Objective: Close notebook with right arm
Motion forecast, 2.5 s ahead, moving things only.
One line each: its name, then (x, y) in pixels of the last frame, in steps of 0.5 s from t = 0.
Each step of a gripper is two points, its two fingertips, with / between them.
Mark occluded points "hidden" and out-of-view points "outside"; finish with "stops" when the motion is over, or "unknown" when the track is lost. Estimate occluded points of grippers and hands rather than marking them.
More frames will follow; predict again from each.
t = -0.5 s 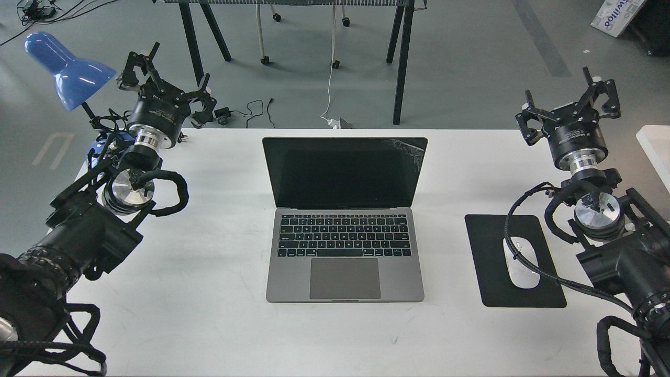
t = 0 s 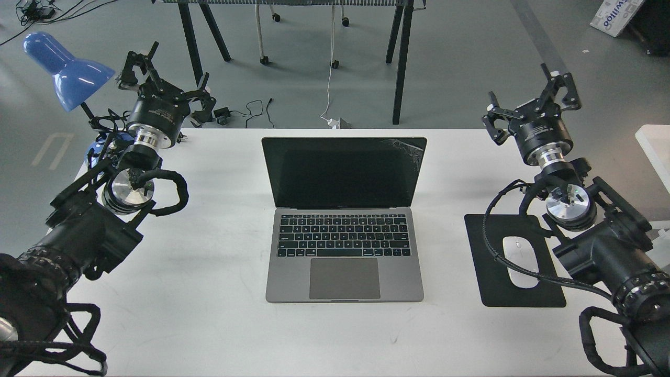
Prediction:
grey laptop: (344, 220) (344, 225) (344, 245) (344, 254) stops
robot's right gripper: (542, 67)/(494, 92) (453, 65)/(417, 99) (409, 101)/(383, 141) (395, 182)/(383, 223) (387, 219)/(386, 258) (444, 99)/(420, 140)

